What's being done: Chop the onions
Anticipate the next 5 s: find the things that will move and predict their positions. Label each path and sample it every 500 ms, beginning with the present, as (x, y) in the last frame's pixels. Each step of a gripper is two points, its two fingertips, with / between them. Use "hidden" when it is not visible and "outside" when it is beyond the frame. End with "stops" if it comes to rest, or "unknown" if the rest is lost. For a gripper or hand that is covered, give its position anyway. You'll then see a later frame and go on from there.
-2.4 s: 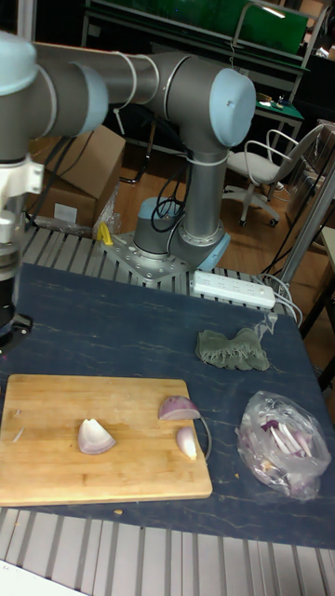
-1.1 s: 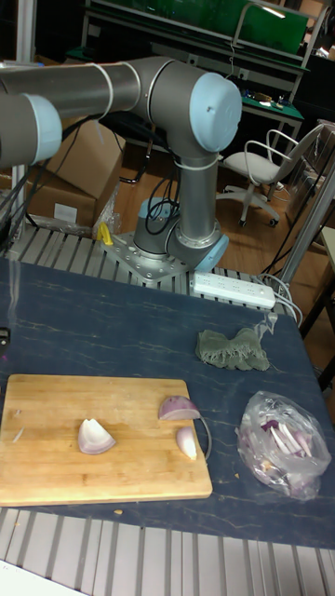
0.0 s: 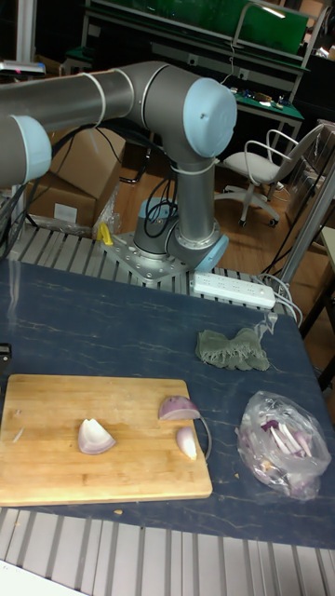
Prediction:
stainless steel knife: hidden hidden hidden hidden hidden (55, 406) (55, 410) (56, 420) (57, 430) (63, 435) (77, 434)
black two-finger gripper: outside outside outside outside outside (51, 359)/(58, 359) (52, 362)/(59, 363) (53, 372)/(60, 372) (55, 381)/(62, 381) (60, 386)/(67, 387) (71, 386)/(78, 386)

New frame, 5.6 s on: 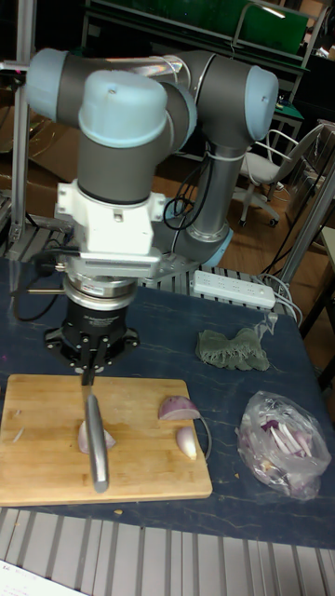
stainless steel knife: (94, 433) (104, 438) (103, 447) (102, 452) (104, 455) (106, 457) (107, 460) (106, 462) (106, 464) stops
black two-finger gripper: (84, 385)/(91, 385) (93, 392)/(99, 392) (89, 402)/(96, 402) (88, 408)/(94, 407) (91, 411)/(97, 410) (93, 414)/(99, 414) (94, 417)/(100, 416) (93, 419)/(99, 418) (92, 421)/(99, 420) stops

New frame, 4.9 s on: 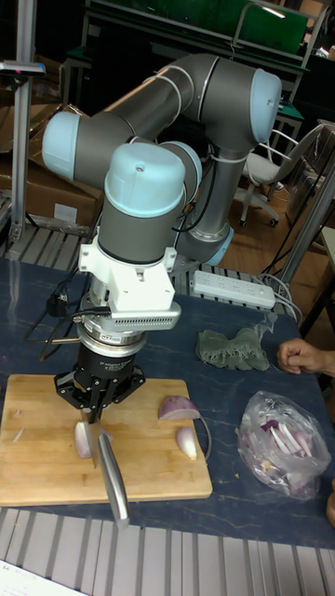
stainless steel knife: (104, 466) (107, 463) (109, 462) (107, 463) (106, 465) (104, 468) (102, 470) (101, 472) (100, 474) (102, 469) (103, 463)
layered red onion wedge: (92, 439) (93, 438) (94, 437) (93, 438) (93, 438) (93, 439) (92, 439) (92, 440) (92, 440) (90, 444) (89, 448)
thin red onion slices: hidden hidden hidden hidden hidden hidden hidden hidden (80, 445) (68, 444) (53, 443)
black two-finger gripper: (91, 423)/(97, 422) (93, 420)/(99, 419) (93, 419)/(99, 418) (92, 421)/(98, 420) (90, 423)/(97, 422) (89, 426)/(95, 425) (87, 428)/(94, 427) (86, 430)/(93, 429) (86, 432)/(92, 431) (86, 427)/(92, 426) (88, 419)/(94, 419)

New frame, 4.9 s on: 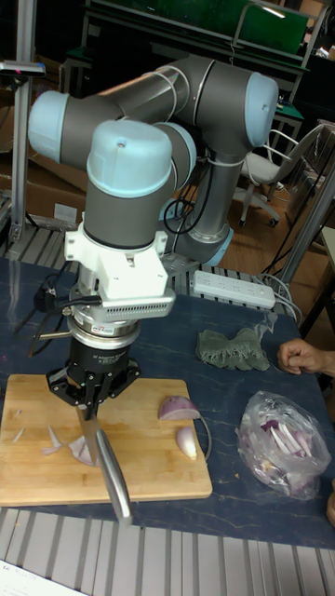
stainless steel knife: (104, 462) (101, 465) (94, 471) (91, 475) (94, 477) (103, 479) (105, 483) (104, 485) (103, 488) (103, 491) (103, 494)
black two-finger gripper: (87, 420)/(94, 419) (91, 417)/(98, 417) (95, 422)/(102, 423) (97, 426)/(104, 427) (99, 428)/(106, 429) (103, 430)/(110, 431) (102, 434)/(109, 434) (100, 437)/(107, 437) (100, 439)/(106, 439) (100, 441)/(107, 442) (101, 444)/(107, 445)

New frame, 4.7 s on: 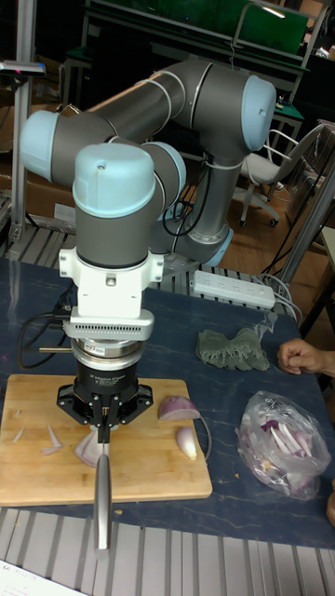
stainless steel knife: (103, 492) (103, 495) (103, 498) (104, 501) (105, 505) (101, 502) (95, 496) (82, 499) (75, 502) (78, 505) (85, 507)
layered red onion wedge: (94, 449) (94, 449) (95, 450) (95, 450) (96, 452) (92, 456) (86, 462) stops
black two-finger gripper: (100, 443)/(107, 443) (101, 446)/(107, 446) (101, 449)/(108, 449) (102, 451)/(108, 452) (102, 456)/(109, 457) (99, 451)/(105, 452) (94, 444)/(101, 445) (83, 446)/(89, 447) (80, 449)/(87, 450) (84, 451)/(91, 453) (88, 454)/(95, 455)

